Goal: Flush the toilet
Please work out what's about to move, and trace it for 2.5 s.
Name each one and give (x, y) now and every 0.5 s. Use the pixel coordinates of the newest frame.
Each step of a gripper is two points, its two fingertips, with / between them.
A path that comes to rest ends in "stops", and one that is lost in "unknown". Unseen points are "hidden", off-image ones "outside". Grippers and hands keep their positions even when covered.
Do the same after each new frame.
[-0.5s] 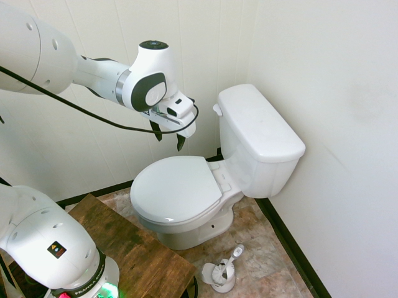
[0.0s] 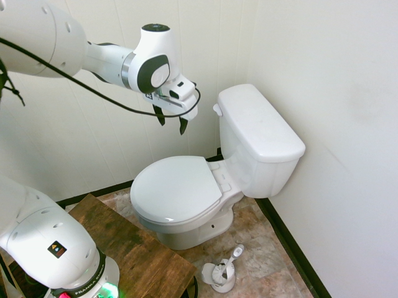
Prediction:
robot gripper: (163, 125)/(182, 134) (163, 106)/(180, 114) (184, 97)/(197, 104) (200, 96)/(212, 103) (211, 97)/(217, 101) (216, 99)/(218, 101)

